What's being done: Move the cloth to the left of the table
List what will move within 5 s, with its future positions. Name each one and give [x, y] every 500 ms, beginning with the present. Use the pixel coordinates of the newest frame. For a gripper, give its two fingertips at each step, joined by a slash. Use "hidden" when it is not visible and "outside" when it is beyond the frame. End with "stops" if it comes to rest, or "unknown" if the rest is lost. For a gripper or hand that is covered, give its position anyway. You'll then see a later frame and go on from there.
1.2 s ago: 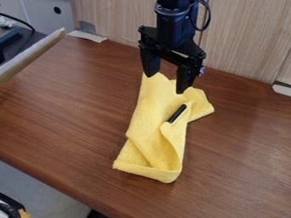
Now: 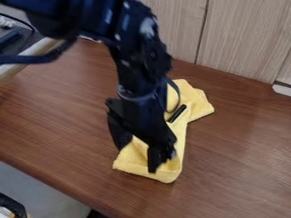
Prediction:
yellow cloth: [160, 127] [161, 127] [162, 127] [163, 127] [154, 117] [144, 104] [133, 91] [126, 98] [127, 96] [124, 94] [124, 94]
black robot gripper: [122, 151]/[152, 172] [132, 157]/[155, 174] [143, 163]/[157, 176] [153, 169]/[160, 178] [138, 137]/[143, 144] [116, 96]/[121, 101] [95, 55]/[100, 58] [66, 79]/[71, 80] [55, 97]/[61, 98] [54, 92]/[59, 93] [44, 94]/[62, 92]

